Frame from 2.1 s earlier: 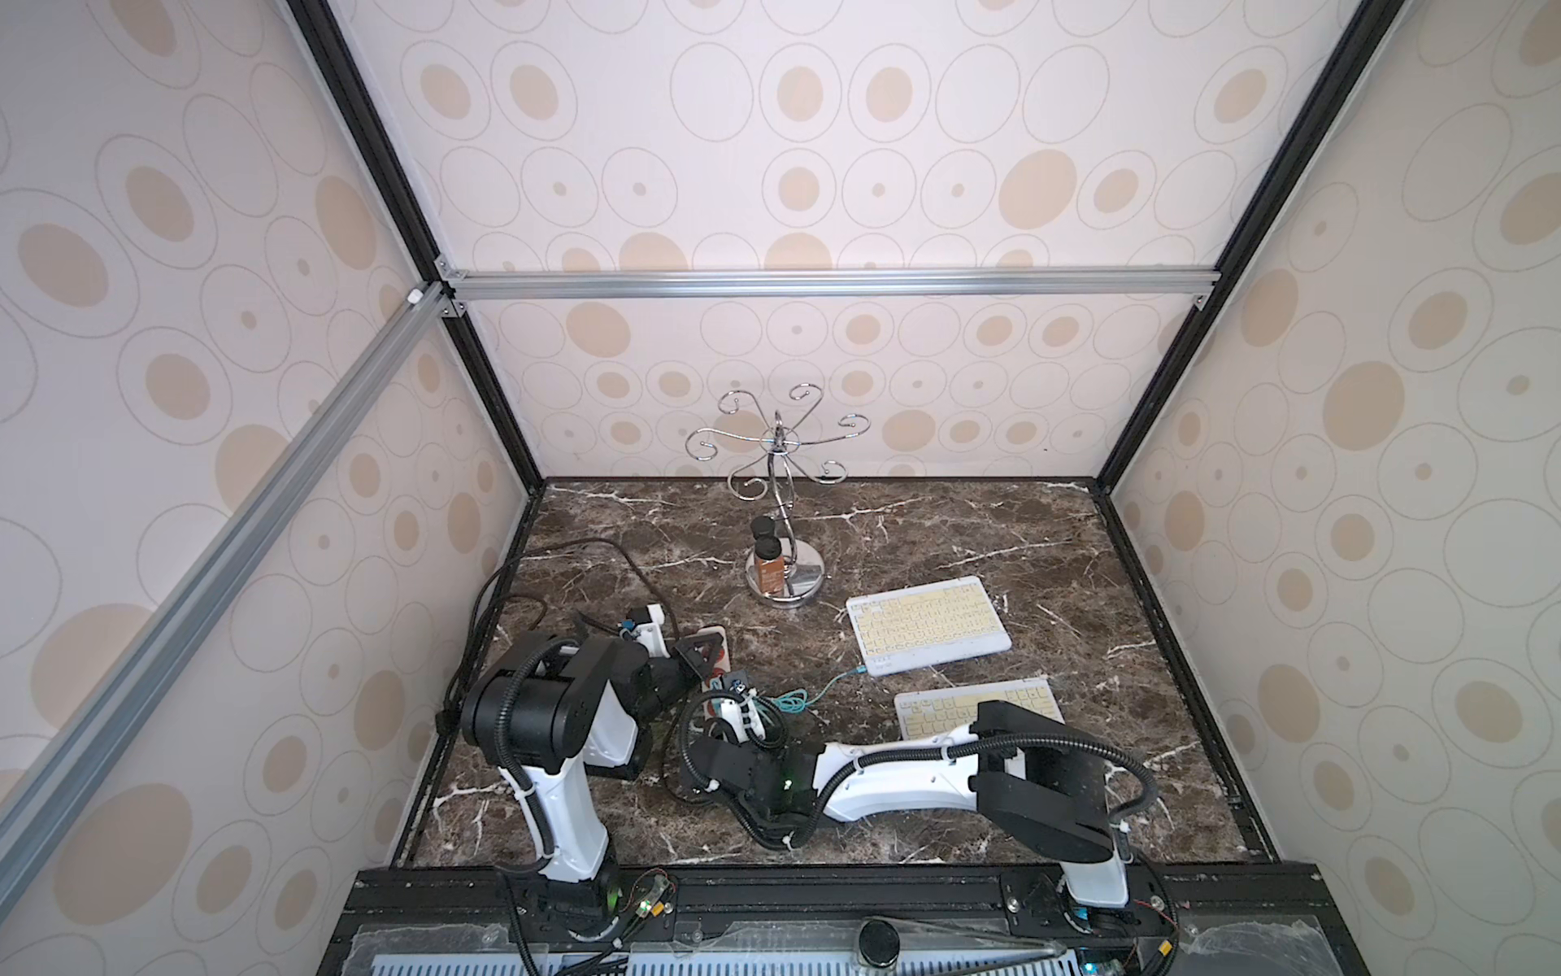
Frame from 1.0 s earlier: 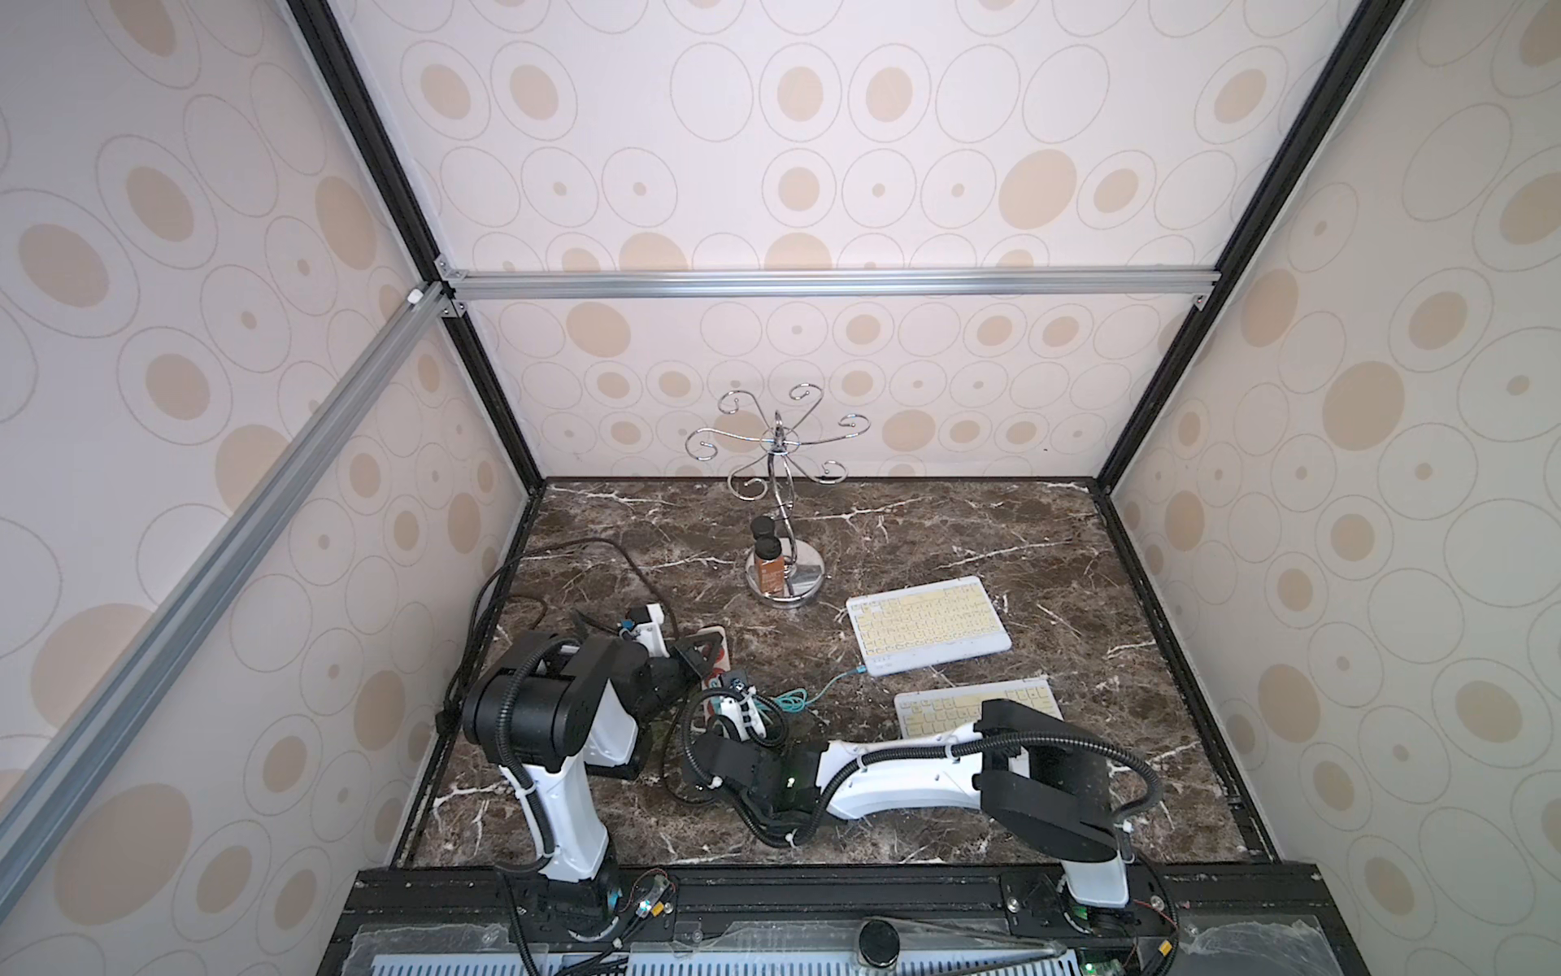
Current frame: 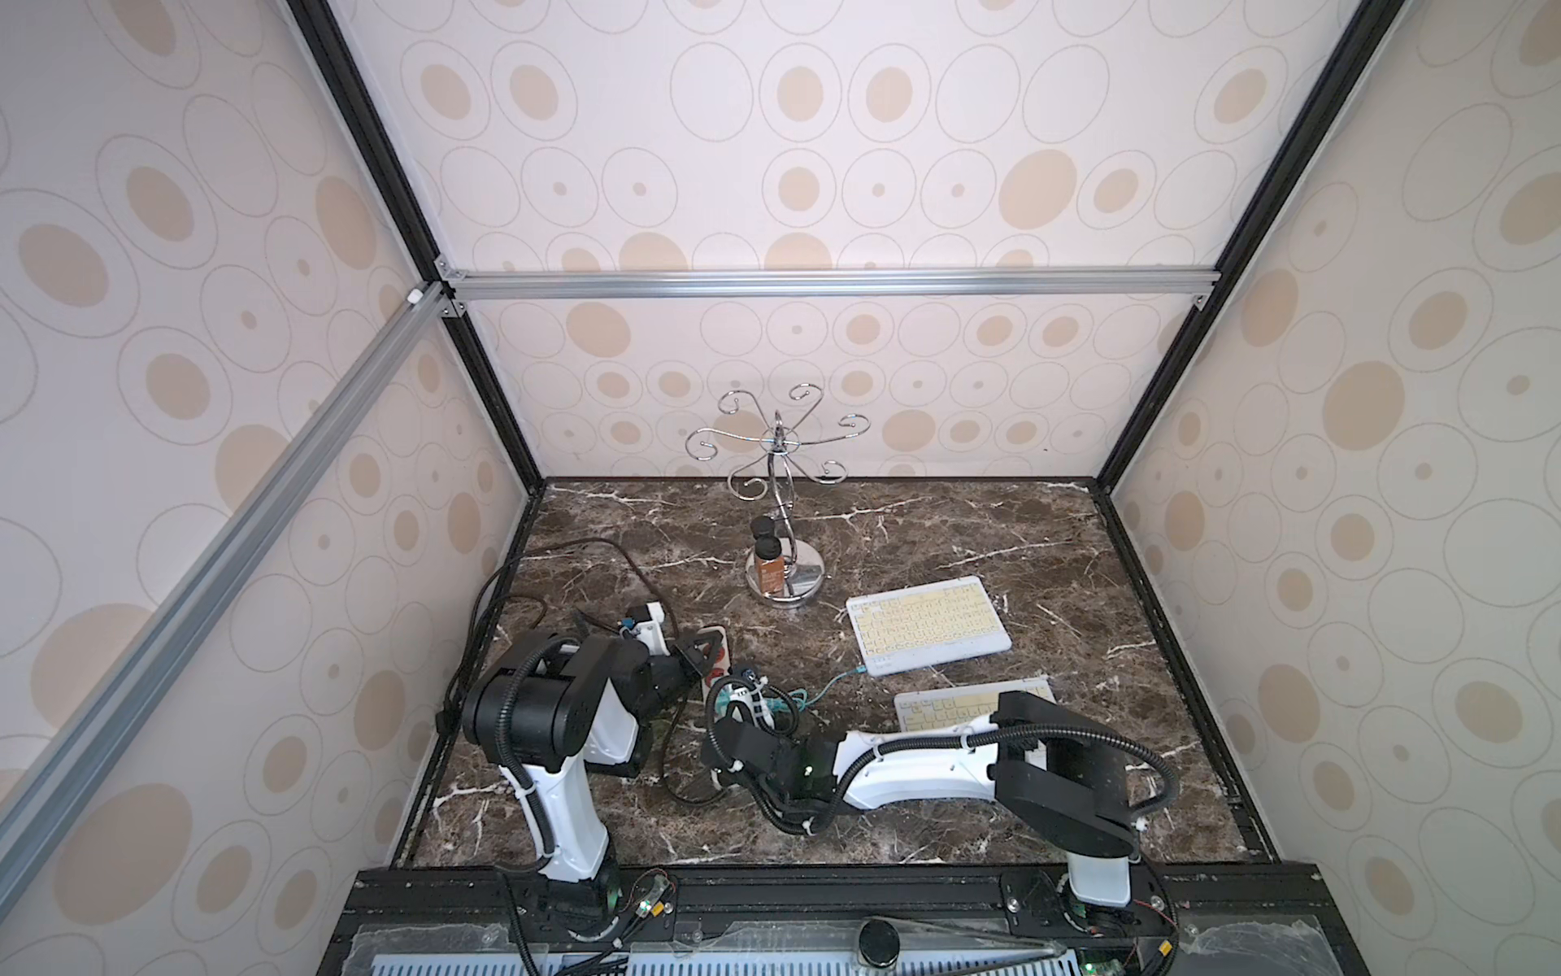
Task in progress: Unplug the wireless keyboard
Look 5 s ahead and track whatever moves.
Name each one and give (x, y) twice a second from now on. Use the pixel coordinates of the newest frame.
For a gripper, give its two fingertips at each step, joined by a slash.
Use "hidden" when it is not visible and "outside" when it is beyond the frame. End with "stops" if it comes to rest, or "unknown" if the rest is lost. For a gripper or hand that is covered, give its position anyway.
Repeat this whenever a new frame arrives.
mint green cable: hidden hidden hidden hidden (810, 752) hidden hidden hidden (898, 769) (859, 769) (839, 773)
robot's right gripper: (722, 725)/(737, 720) (719, 726)/(734, 720) (720, 726)/(735, 720) (697, 724)/(713, 718) (700, 731)/(716, 725) (754, 713)/(770, 708) (841, 698)/(859, 696) (903, 684)/(922, 684) (855, 712)/(871, 709) (788, 750)/(802, 743) (764, 756)/(776, 747)

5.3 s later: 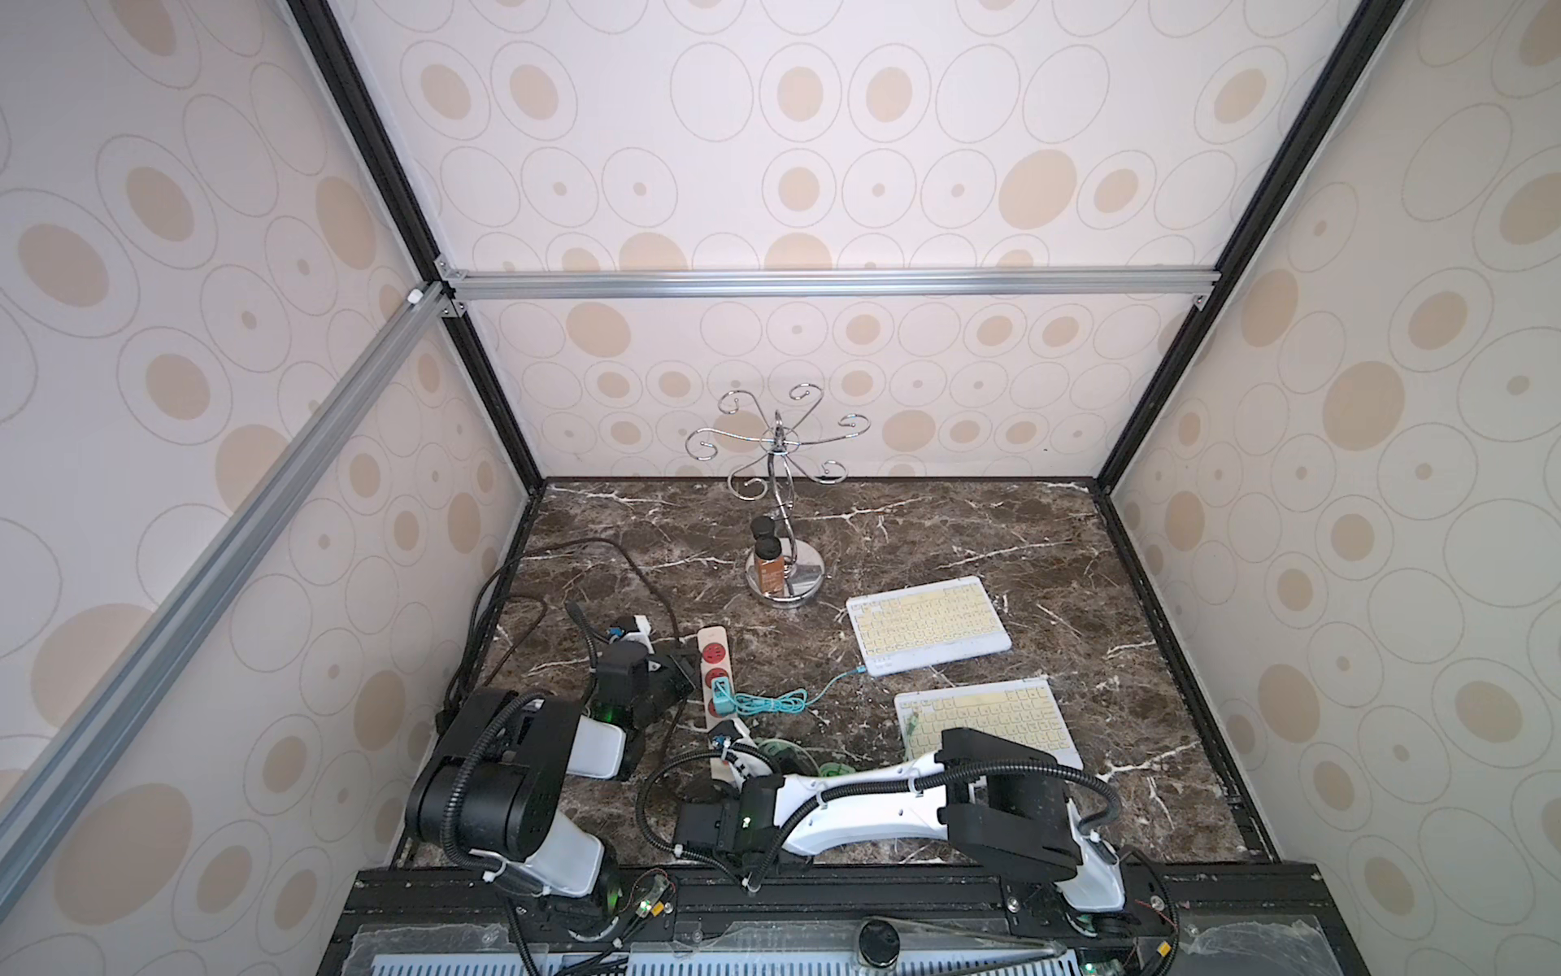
robot's left gripper: (693, 658)/(699, 655) (693, 658)/(699, 654) (693, 658)/(700, 654) (694, 658)/(700, 654) (693, 658)/(699, 654) (668, 629)/(687, 624) (699, 631)/(725, 633) (801, 635)/(830, 648) (817, 660)/(841, 676) (821, 673)/(841, 688) (812, 682)/(826, 694)
robot's right gripper: (780, 760)/(791, 751) (773, 782)/(786, 768) (748, 801)/(774, 773) (727, 826)/(766, 786) (740, 810)/(782, 772) (800, 662)/(848, 646) (900, 617)/(947, 619) (933, 609)/(984, 619) (930, 595)/(977, 611) stops

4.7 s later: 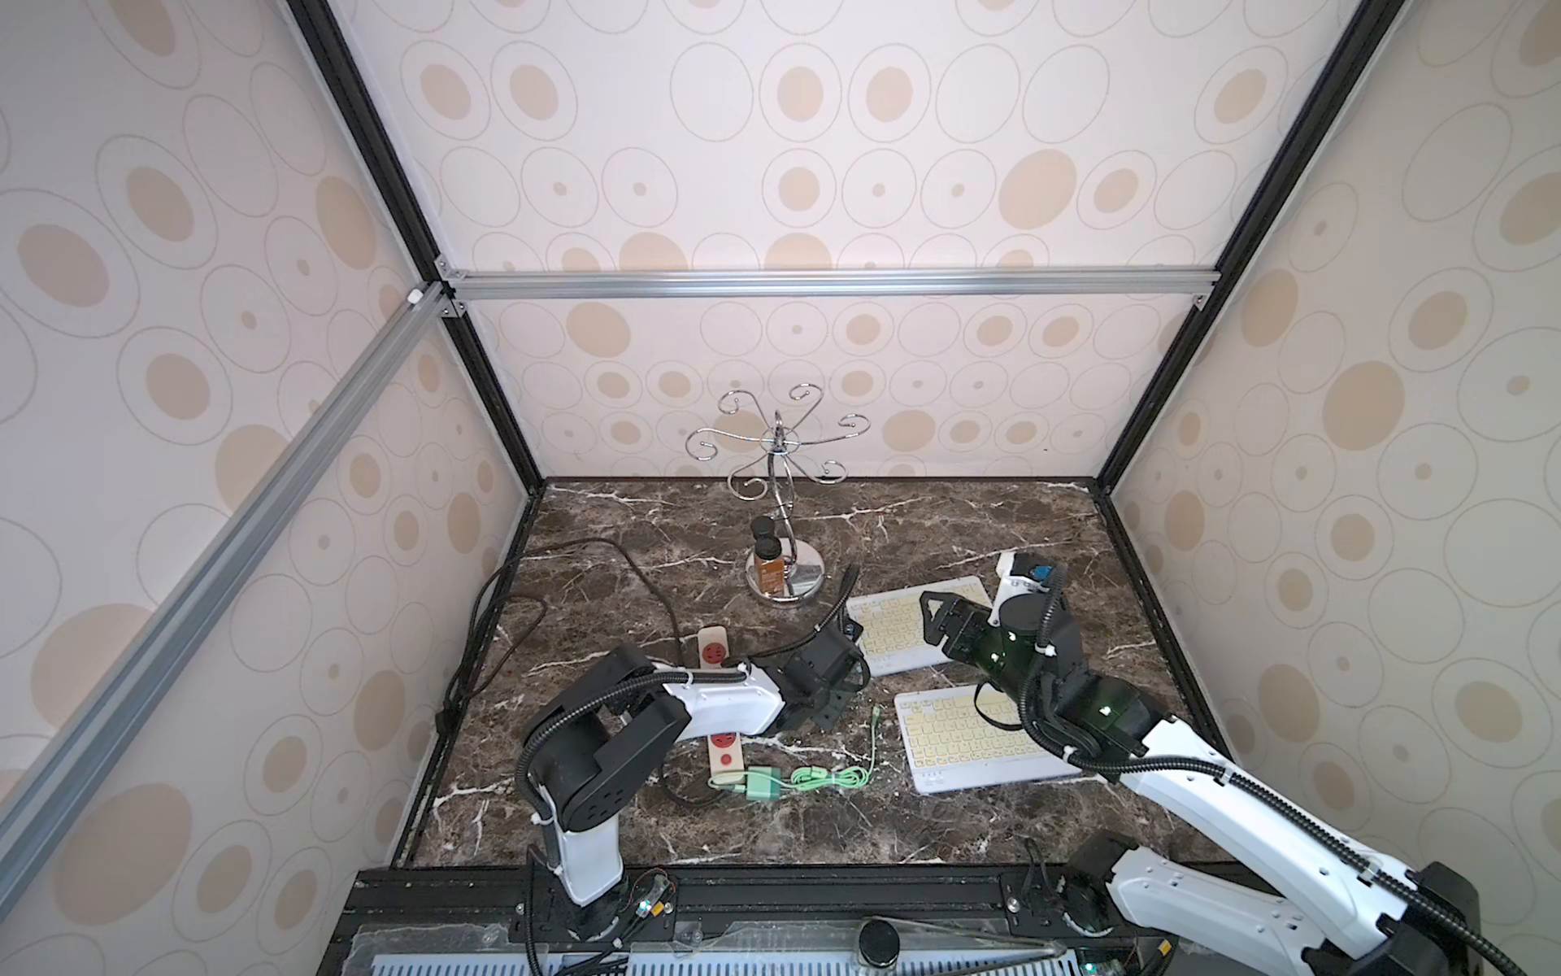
robot's right gripper: (923, 591)/(968, 607) (924, 592)/(968, 608) (926, 591)/(970, 607) (924, 592)/(968, 608) (922, 593)/(965, 609) (922, 594)/(965, 610) (924, 643)/(962, 660) (886, 683)/(916, 702) (861, 677)/(883, 697) (903, 641)/(927, 665) (930, 660)/(962, 678)

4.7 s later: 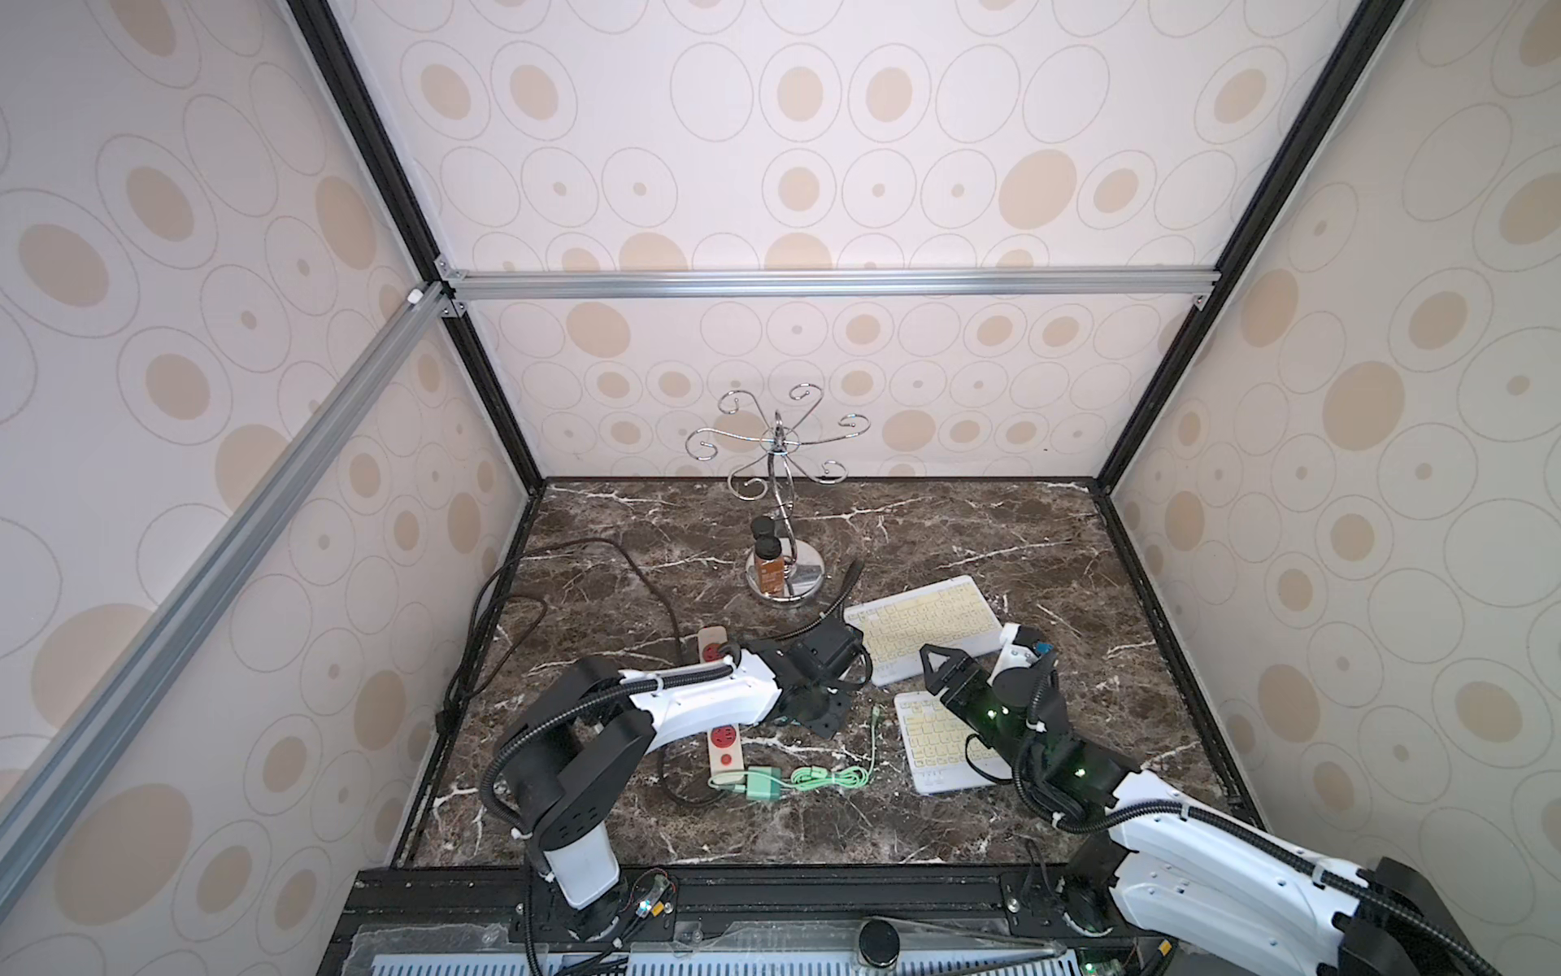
robot's left gripper: (815, 699)/(838, 716) (814, 703)/(829, 714) (816, 697)/(832, 711) (816, 704)/(830, 716) (821, 711)/(826, 716) (823, 712)/(823, 712) (830, 672)/(830, 672) (829, 675)/(829, 675) stops
robot's right gripper: (925, 645)/(953, 667) (930, 665)/(963, 682) (926, 668)/(960, 684) (926, 667)/(959, 684) (927, 669)/(960, 685) (925, 668)/(958, 685) (895, 680)/(927, 696) (866, 671)/(891, 692) (859, 664)/(877, 688) (867, 650)/(879, 671) (881, 653)/(883, 657)

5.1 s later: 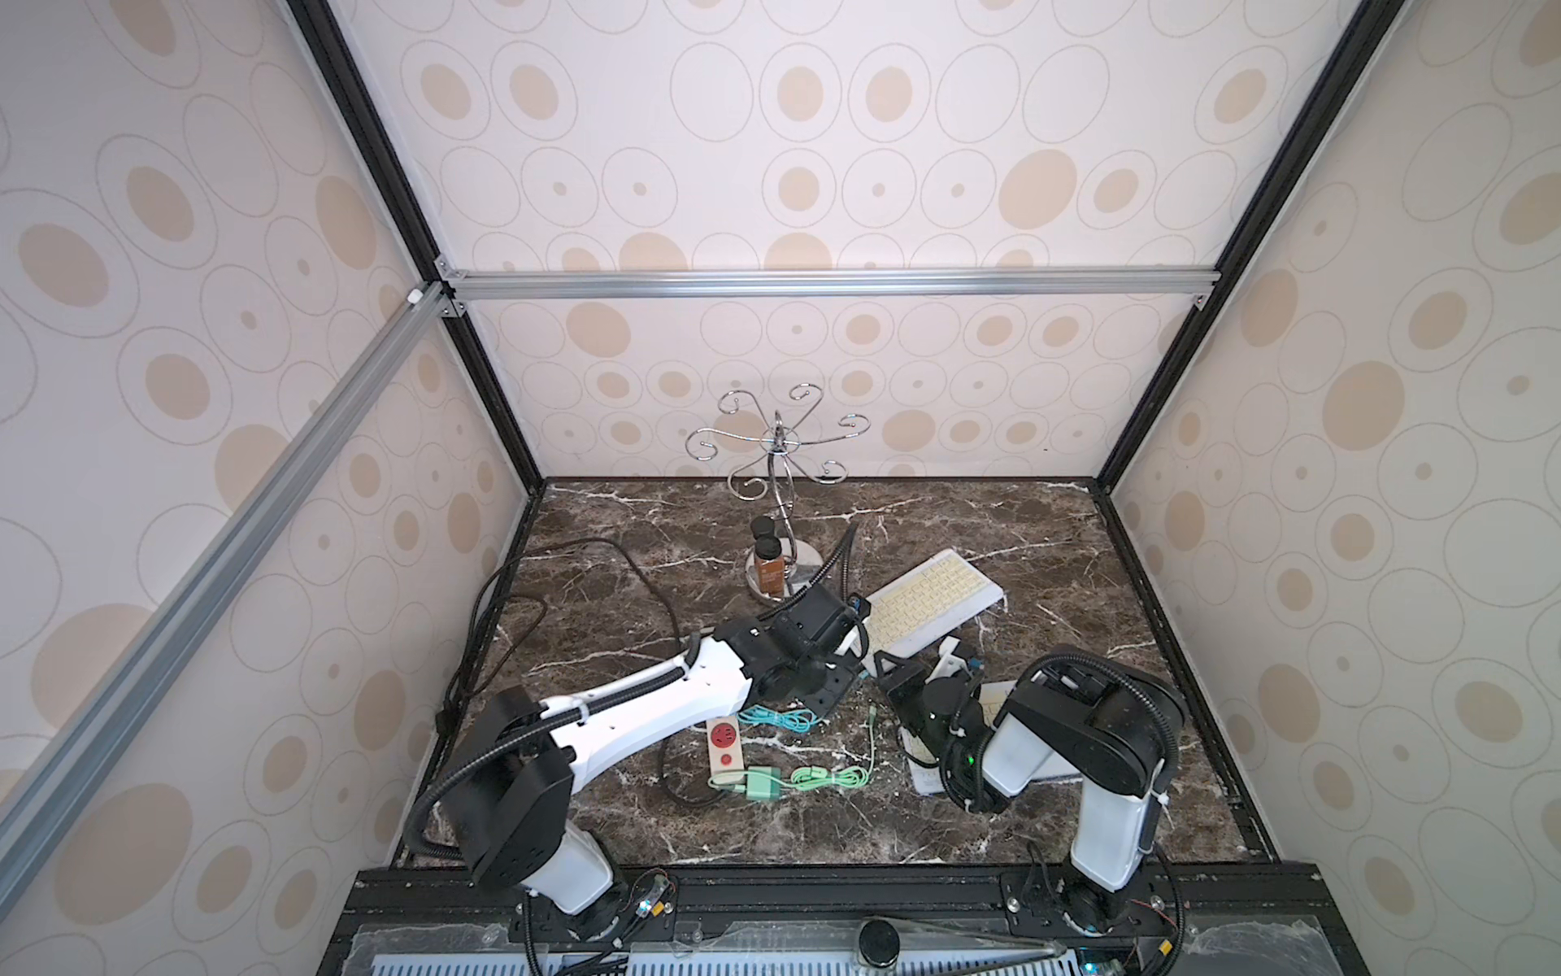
white keyboard with cream keys: (922, 610) (915, 610) (910, 583) (906, 580) stops
robot's left gripper: (815, 662)/(840, 685) (806, 674)/(837, 697) (781, 627)/(823, 649) (796, 639)/(835, 666) (813, 658)/(847, 686) (828, 669)/(858, 698) (839, 672)/(866, 699) (853, 664)/(877, 689) (864, 658)/(880, 672) stops
robot's right gripper: (881, 654)/(882, 655) (879, 653)/(880, 654) (875, 628)/(876, 630) (868, 619)/(869, 620) (879, 626)/(880, 627) stops

